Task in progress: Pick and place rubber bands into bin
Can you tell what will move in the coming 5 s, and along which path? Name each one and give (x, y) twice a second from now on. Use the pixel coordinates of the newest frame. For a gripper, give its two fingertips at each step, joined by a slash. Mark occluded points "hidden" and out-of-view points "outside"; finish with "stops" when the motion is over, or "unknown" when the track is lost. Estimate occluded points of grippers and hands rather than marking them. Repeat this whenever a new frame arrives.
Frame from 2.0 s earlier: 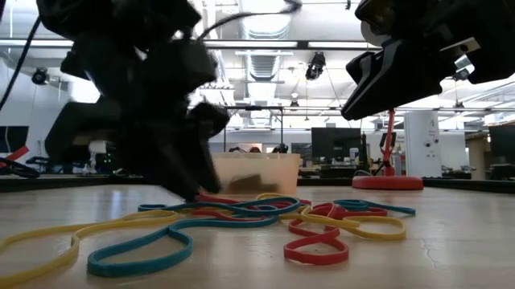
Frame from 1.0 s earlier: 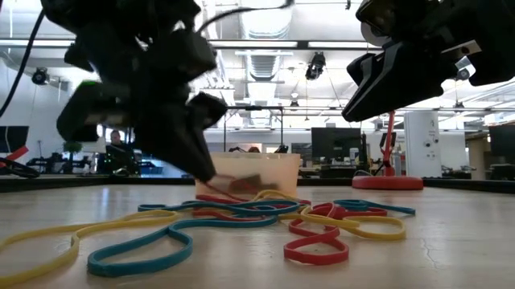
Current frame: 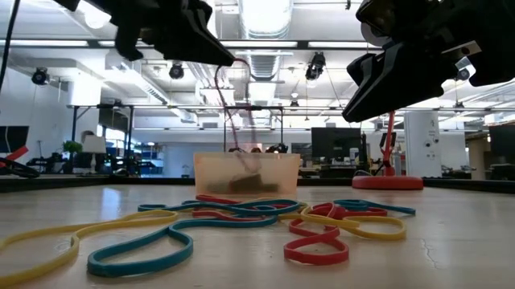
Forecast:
red rubber band: (239, 116) (242, 116) (235, 134) (229, 142) hidden hidden hidden hidden hidden hidden hidden
blue rubber band: (372, 207) (372, 207) (372, 207) (372, 207) (372, 207) (372, 207) (371, 207) (369, 207) (367, 207) (348, 183) (326, 154)
robot's left gripper: (233, 63)/(233, 63) (237, 77)/(237, 77) (230, 101)/(230, 101) (229, 104)/(229, 104) (230, 123)/(231, 126) (230, 93)/(228, 94) (219, 52)/(215, 49) (212, 73)/(208, 71) (213, 71)/(209, 68) (212, 70)/(208, 67) (209, 68)/(204, 64)
robot's right gripper: (347, 122)/(344, 122) (347, 121)/(343, 121) (349, 123)/(345, 123) (348, 123)/(345, 123) (340, 112)/(337, 113) (364, 176)/(360, 175) (372, 209)/(362, 203) (366, 211)/(350, 201) (350, 225)/(345, 221) (347, 197)/(347, 197) (314, 109)/(314, 109)

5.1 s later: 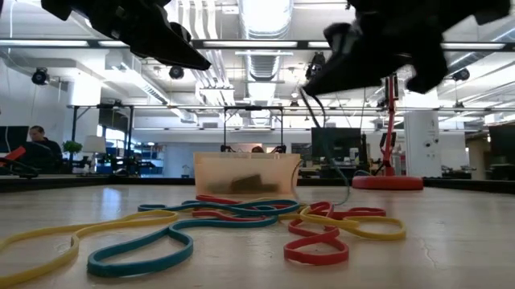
blue rubber band: (322, 148) (272, 112) (261, 130) hidden hidden hidden hidden hidden hidden hidden hidden
robot's left gripper: (209, 68)/(204, 64) (204, 75)/(198, 72) (195, 90)/(188, 88) (179, 107)/(171, 106) (173, 112)/(165, 112) (167, 118)/(159, 119) (170, 116)/(162, 117) stops
robot's right gripper: (304, 96)/(304, 96) (263, 75)/(263, 75) (261, 90)/(261, 90) (250, 128)/(250, 128) (247, 129)/(249, 128) (277, 126)/(271, 128) (339, 127)/(321, 133) (353, 192)/(338, 192) (328, 180)/(316, 181) (319, 192)/(307, 191) (314, 197)/(303, 195)

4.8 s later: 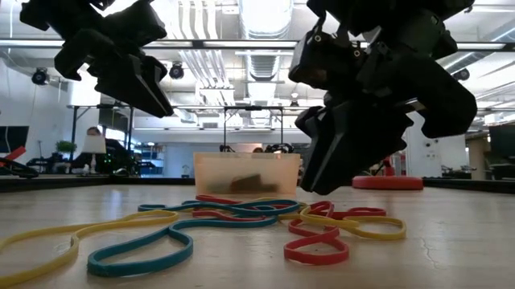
red rubber band: (316, 235) (316, 236) (316, 236) (320, 231) (322, 188) (306, 127) (273, 103) (262, 110) (255, 133) hidden hidden
robot's right gripper: (314, 195)/(305, 192) (318, 203)/(307, 200) (311, 258)/(300, 250) (311, 245)/(311, 244) (309, 137)/(309, 137) (285, 54)/(285, 54) (265, 60)/(265, 60) (260, 73)/(260, 73) (251, 119)/(251, 119) (249, 119)/(249, 120) (302, 132)/(291, 139)

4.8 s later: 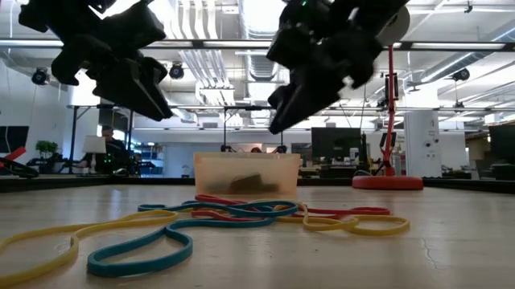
red rubber band: (335, 214) (335, 214) (335, 214) (335, 214) (335, 214) (332, 211) (308, 172) (285, 109) (275, 105) (264, 132) hidden
robot's right gripper: (278, 127)/(270, 132) (320, 156)/(309, 160) (321, 209)/(310, 211) (324, 224)/(309, 225) (324, 236)/(317, 232) (319, 231)/(319, 231) (307, 144)/(307, 144) (288, 59)/(288, 59) (273, 64)/(273, 64) (262, 106)/(262, 106) (251, 115)/(253, 112)

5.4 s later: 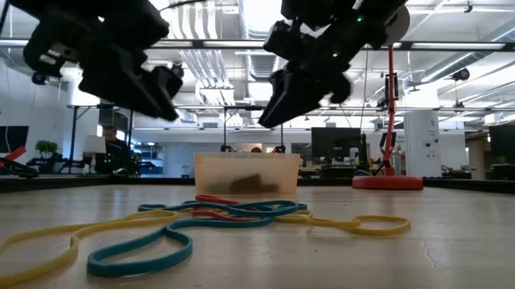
blue rubber band: (220, 208) (220, 208) (220, 208) (220, 208) (220, 208) (205, 197) (211, 160) (224, 126) hidden hidden hidden
robot's left gripper: (176, 118)/(161, 114) (167, 186)/(144, 187) (176, 187)/(154, 188) (175, 224)/(152, 229) (169, 240)/(167, 241) (187, 210)/(187, 210) (205, 141)/(205, 141) (214, 74)/(214, 74) (232, 107)/(232, 107) (235, 117)/(237, 123) (231, 124)/(221, 125)
robot's right gripper: (263, 127)/(259, 125) (300, 135)/(292, 135) (347, 153)/(336, 154) (370, 172)/(361, 172) (371, 172)/(362, 172) (366, 171)/(358, 171) (363, 171)/(356, 170) (354, 167)/(347, 166) (351, 166)/(345, 165) (350, 165)/(344, 164) (358, 173)/(351, 172)

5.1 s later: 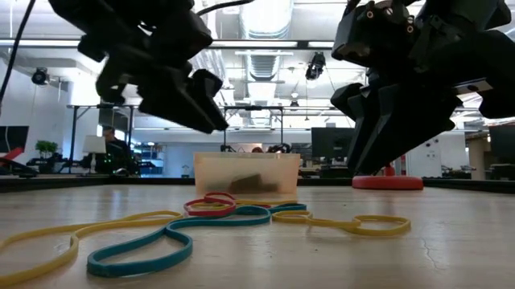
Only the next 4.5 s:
red rubber band: (220, 205) (220, 205) (220, 206) (219, 206) (228, 188) (242, 141) (243, 130) hidden hidden hidden
robot's left gripper: (226, 130)/(214, 131) (220, 184)/(206, 183) (223, 203)/(208, 201) (222, 200)/(214, 199) (223, 189)/(223, 189) (242, 107)/(242, 107) (240, 108)/(240, 108) (230, 125)/(231, 127) (229, 104)/(230, 108) (209, 87)/(208, 89)
robot's right gripper: (358, 174)/(351, 173) (358, 176)/(351, 174) (358, 178)/(351, 176) (358, 178)/(351, 176) (358, 178)/(351, 176) (361, 181)/(354, 179) (360, 180)/(353, 178) (357, 178)/(350, 176) (310, 144)/(305, 143) (257, 171)/(254, 169)

